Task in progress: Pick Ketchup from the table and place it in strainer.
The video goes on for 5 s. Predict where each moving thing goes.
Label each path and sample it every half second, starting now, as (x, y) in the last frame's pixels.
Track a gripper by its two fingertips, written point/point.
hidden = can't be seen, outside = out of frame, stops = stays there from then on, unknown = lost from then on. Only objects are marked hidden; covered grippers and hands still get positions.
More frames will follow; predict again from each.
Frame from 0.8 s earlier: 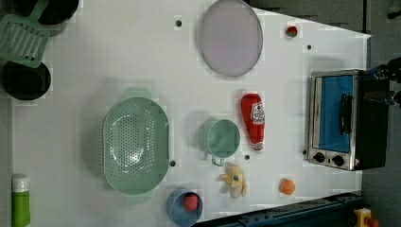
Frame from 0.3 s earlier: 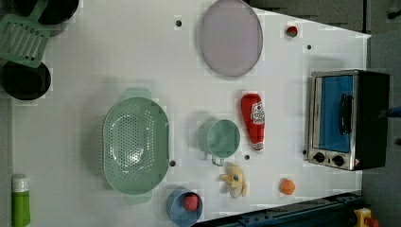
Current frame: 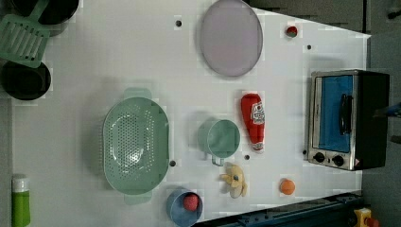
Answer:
red ketchup bottle: (253, 119) (253, 119) (253, 119) (253, 119) (253, 120) (252, 121) (249, 121) (246, 120) (244, 119) (188, 132) (136, 144)
robot gripper: (373, 113)/(395, 125) (312, 124)/(335, 134) (279, 123)/(307, 127) (262, 119)/(291, 119) (252, 121)/(277, 120) (243, 126)/(264, 123) (237, 127)/(259, 126) (232, 128)/(255, 129) (226, 129)/(251, 131) (171, 139)/(195, 140) (125, 146)/(151, 146)

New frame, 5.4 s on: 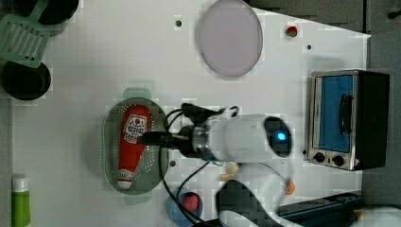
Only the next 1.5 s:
robot gripper: (137, 139)/(168, 142) (221, 134)/(254, 143) (299, 110)/(326, 133) (366, 83)/(374, 117)

